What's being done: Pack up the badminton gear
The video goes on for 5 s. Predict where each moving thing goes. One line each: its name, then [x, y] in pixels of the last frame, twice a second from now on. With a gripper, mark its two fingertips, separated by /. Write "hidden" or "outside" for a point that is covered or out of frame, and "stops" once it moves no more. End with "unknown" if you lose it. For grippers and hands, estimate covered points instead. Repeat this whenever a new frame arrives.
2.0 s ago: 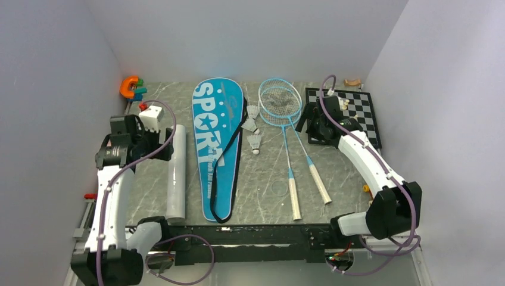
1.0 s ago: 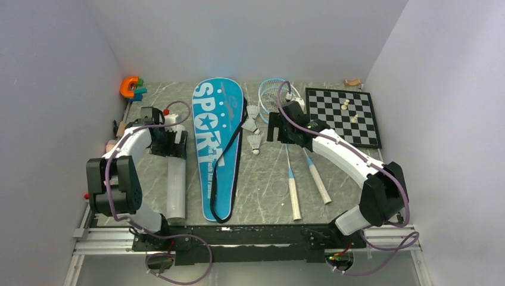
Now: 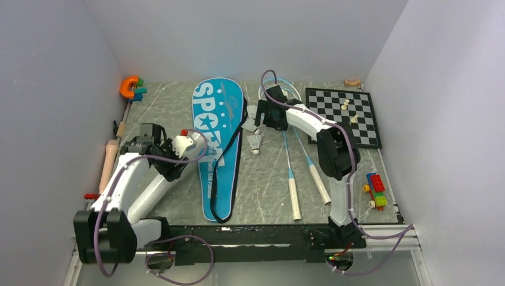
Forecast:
white shuttlecock tube: [166, 177] [175, 186] [177, 185] [179, 185] [184, 182] [194, 177] stops
white shuttlecock: [251, 126] [251, 126] [255, 128] [259, 131] [262, 132] [251, 138] [246, 135] [240, 137] [235, 141] [234, 145] hidden
robot's left gripper: [170, 165]/[180, 176] [179, 175]/[185, 189] [180, 173]/[186, 188] [181, 172]/[187, 187] [188, 167]/[194, 181] [197, 166]/[203, 181] [197, 168]/[203, 184] [198, 163]/[203, 178] [199, 164]/[204, 179] stops
robot's right gripper: [257, 126]/[275, 129] [246, 112]/[263, 116] [250, 120]/[260, 121] [263, 125]/[264, 125] [275, 124]/[275, 124] [260, 132]/[260, 132] [250, 129]/[250, 129] [244, 135]/[245, 136] [236, 136]/[240, 137] [241, 142]/[251, 142] [234, 145]/[244, 144]

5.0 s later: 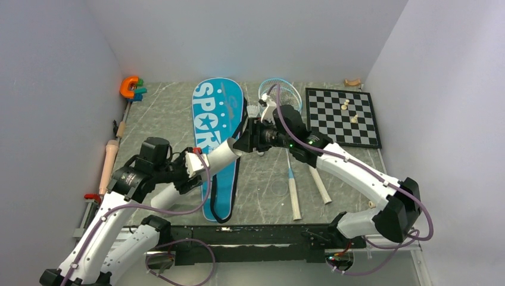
white shuttlecock tube: [196, 176] [193, 182] [191, 186] stops
white shuttlecock: [262, 144] [262, 144] [262, 144] [262, 144] [262, 144] [263, 147] [262, 151] [268, 148] [273, 139] [278, 136] [278, 136]
robot's left gripper: [198, 167]/[203, 183] [197, 172]/[201, 188] [195, 178]/[198, 193] [193, 178]/[196, 194] [192, 179]/[195, 195] [192, 179]/[195, 195] [191, 179]/[195, 195] [191, 175]/[195, 192] stops
robot's right gripper: [234, 146]/[243, 144] [241, 125]/[256, 125] [268, 121]/[283, 128] [265, 123]/[278, 130] [259, 135]/[271, 140] [265, 139]/[271, 141] [271, 148]/[272, 149] [269, 132]/[269, 132] [260, 127]/[274, 128] [268, 123]/[281, 124] [276, 123]/[288, 124]

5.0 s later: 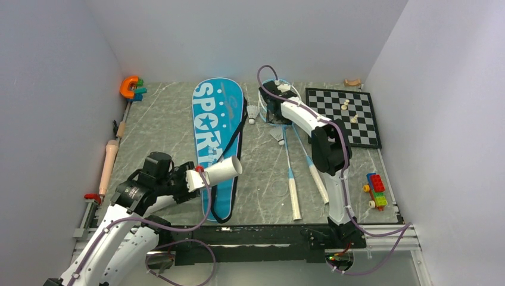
white shuttlecock tube: [191, 186] [191, 187] [191, 187] [191, 188] [191, 187] [194, 179] [195, 174] [197, 169] stops
white shuttlecock: [278, 136] [279, 138] [278, 140] [275, 140] [265, 129] [255, 125] [245, 132] [239, 132] [236, 136] [234, 140] [234, 141]
robot's left gripper: [195, 176]/[198, 192] [194, 177]/[198, 193] [194, 178]/[197, 194] [194, 178]/[197, 194] [194, 177]/[197, 193] [198, 166]/[204, 180] [199, 162]/[206, 176] stops
robot's right gripper: [275, 123]/[288, 124] [278, 125]/[286, 126] [284, 131]/[286, 131] [281, 132]/[281, 132] [272, 121]/[272, 121] [265, 117]/[265, 117] [254, 122]/[254, 122] [250, 124]/[250, 124] [244, 130]/[244, 130] [244, 134]/[249, 138] [245, 134]/[252, 137]

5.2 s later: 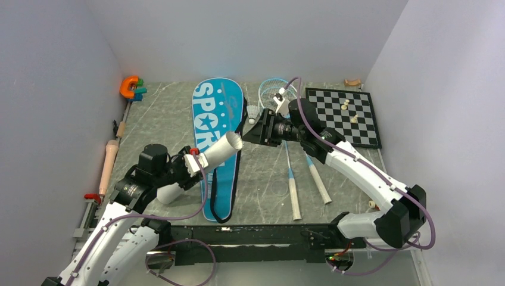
white shuttlecock tube: [199, 168] [198, 172] [197, 176] [196, 179] [195, 181] stops
white shuttlecock: [234, 141] [236, 146] [238, 150] [237, 155] [236, 157] [237, 158] [236, 159] [236, 159] [235, 159] [236, 161] [237, 163]
white shuttlecock: [253, 114] [253, 114] [253, 114] [253, 114] [253, 114] [253, 114] [253, 115] [254, 117] [255, 120] [260, 125] [261, 138]
robot's left gripper: [198, 160]/[205, 175] [199, 160]/[205, 175] [197, 166]/[203, 182] [196, 169]/[202, 185] [197, 171]/[202, 186] [197, 173]/[202, 188] stops
robot's right gripper: [243, 138]/[251, 140] [232, 145]/[240, 145] [251, 110]/[264, 115] [251, 113]/[265, 118] [246, 93]/[261, 97] [246, 103]/[261, 104] [241, 95]/[256, 96] [245, 111]/[257, 112] [251, 120]/[259, 121] [258, 123]/[258, 123] [264, 136]/[264, 136]

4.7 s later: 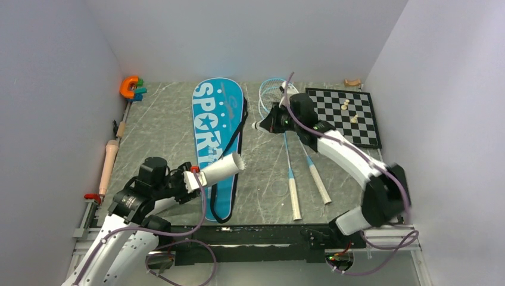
white shuttlecock: [262, 126] [260, 150] [250, 163] [242, 166] [242, 167] [242, 167] [241, 167] hidden hidden hidden hidden
robot's right gripper: [261, 125]/[261, 125] [262, 149]/[262, 149] [251, 161]/[251, 161] [239, 164]/[239, 164] [237, 165]/[243, 162] [252, 153]/[259, 150] [250, 165]/[260, 162] [245, 167]/[254, 165] [236, 171]/[245, 169] [249, 157]/[261, 156] [272, 178]/[285, 179]

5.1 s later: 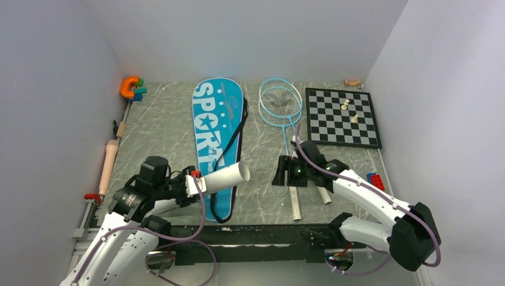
clear round tube lid: [279, 188] [279, 188] hidden hidden [276, 188] [275, 184] [265, 169] [251, 176] stops
robot's right gripper: [273, 183]/[287, 184] [275, 194]/[289, 195] [273, 189]/[288, 190] [269, 185]/[282, 186] [276, 186]/[281, 186] [279, 183]/[279, 183] [275, 165]/[275, 165] [255, 173]/[255, 173] [252, 176]/[252, 176] [251, 175]/[251, 175] [256, 172]/[256, 172]

